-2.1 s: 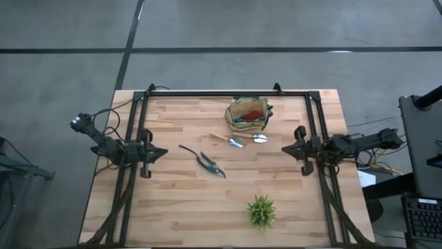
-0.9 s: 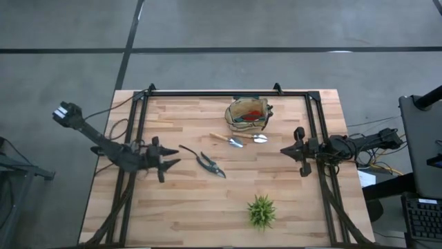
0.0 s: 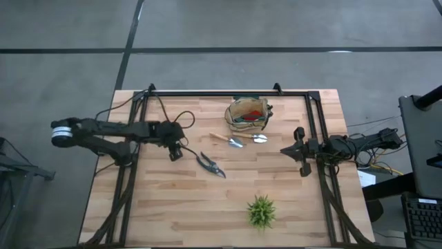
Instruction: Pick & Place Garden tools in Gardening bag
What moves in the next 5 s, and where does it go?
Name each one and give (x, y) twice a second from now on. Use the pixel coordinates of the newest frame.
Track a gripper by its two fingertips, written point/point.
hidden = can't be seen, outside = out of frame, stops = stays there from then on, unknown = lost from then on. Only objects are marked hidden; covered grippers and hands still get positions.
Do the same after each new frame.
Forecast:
green pruning shears: (209, 165) (209, 165) (212, 166) (218, 170) (221, 169) (221, 164) (221, 159) (221, 151) stops
robot's left gripper: (180, 140)/(182, 145) (181, 145)/(183, 150) (185, 150)/(185, 150) (201, 152)/(201, 153) (210, 156)/(210, 156) (215, 150)/(215, 150) (216, 137)/(216, 137) (217, 131)/(217, 131) (216, 132)/(217, 134) (226, 133)/(230, 138) (222, 132)/(226, 137)

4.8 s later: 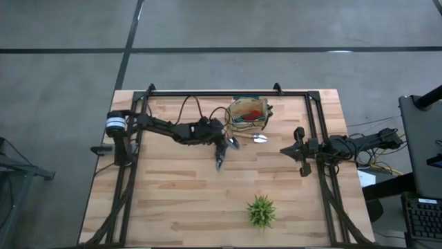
green pruning shears: (220, 152) (220, 152) (221, 153) (217, 149) (210, 122) (223, 119) (224, 111) (232, 111) (235, 110) (227, 107) (219, 103)
robot's left gripper: (222, 130)/(226, 135) (222, 133)/(226, 137) (225, 136)/(225, 136) (226, 135)/(226, 135) (222, 115)/(222, 115) (226, 107)/(226, 107) (225, 95)/(225, 96) (231, 96)/(231, 96) (240, 96)/(241, 96) (233, 96)/(233, 96) (222, 93)/(222, 93)

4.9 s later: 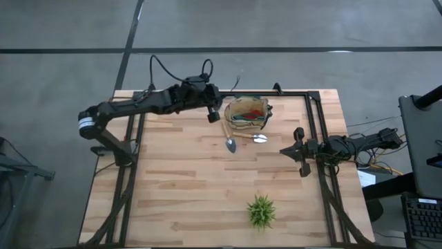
green pruning shears: (218, 103) (223, 103) (227, 104) (224, 111) (223, 115) (224, 115) stops
robot's left gripper: (223, 95)/(223, 95) (229, 89)/(229, 89) (232, 91)/(232, 91) (226, 105)/(226, 105) (217, 108)/(217, 108) (224, 101)/(224, 101) (225, 106)/(225, 107) (229, 106)/(229, 107) (225, 106)/(227, 109) (222, 103)/(226, 110) (226, 120)/(228, 130)

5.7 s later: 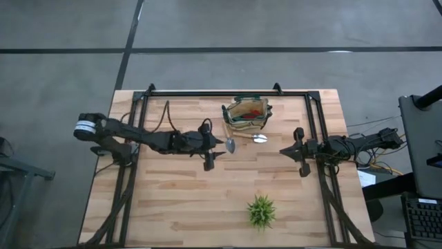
green pruning shears: (227, 115) (227, 115) (227, 115) (227, 115) (227, 115) (229, 115) (238, 120) stops
wide trowel with wooden handle: (229, 139) (229, 139) (229, 139) (229, 139) (229, 139) (228, 139) (224, 147) (243, 157) (257, 159) (261, 147) (265, 141)
tan gardening bag: (248, 113) (248, 113) (248, 113) (248, 113) (248, 113) (249, 113) (258, 114) stops
robot's left gripper: (224, 142)/(226, 151) (231, 145)/(234, 153) (238, 140)/(242, 148) (233, 139)/(238, 145) (224, 140)/(229, 146) (218, 143)/(219, 145) (212, 150)/(212, 151) (232, 164)/(232, 164) (246, 165)/(246, 165) (255, 153)/(255, 153) (259, 145)/(259, 145)

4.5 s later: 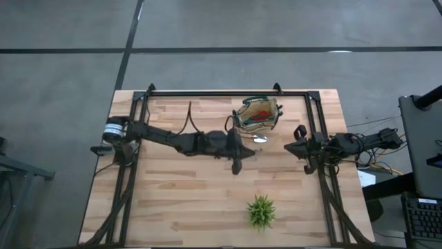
wide trowel with wooden handle: (261, 147) (265, 141) (265, 138) (265, 136) (265, 135) (264, 139) stops
robot's left gripper: (255, 153)/(255, 153) (259, 145)/(259, 145) (258, 137)/(258, 137) (257, 136)/(257, 136) (257, 138)/(257, 138) (257, 143)/(257, 143) (257, 144)/(257, 144) (257, 147)/(257, 147) stops
robot's right gripper: (284, 147)/(284, 147) (284, 153)/(284, 153) (274, 152)/(274, 152) (273, 148)/(273, 148) (265, 155)/(266, 154) (262, 152)/(263, 150) (262, 148)/(263, 147) (261, 147)/(261, 146) stops

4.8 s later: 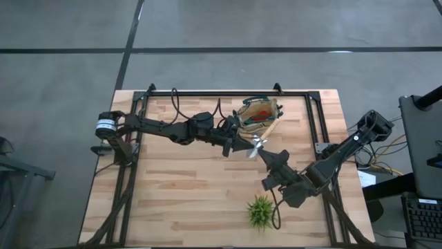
robot's left gripper: (255, 150)/(255, 150) (256, 147)/(256, 147) (256, 142)/(256, 143) (256, 140)/(256, 141) (256, 142)/(255, 145) (255, 144)/(255, 145) (255, 145)/(255, 145) (255, 147)/(255, 148) (255, 147)/(254, 148) (252, 145)/(247, 150) (252, 145)/(245, 155)
robot's right gripper: (258, 148)/(258, 148) (259, 148)/(259, 148) (259, 147)/(259, 147) (259, 147)/(259, 147) (258, 147)/(258, 147) (259, 145)/(259, 145) (258, 144)/(258, 142) (256, 140)/(256, 138) (256, 139)/(256, 139) (258, 140)/(258, 140) (262, 146)/(262, 146)

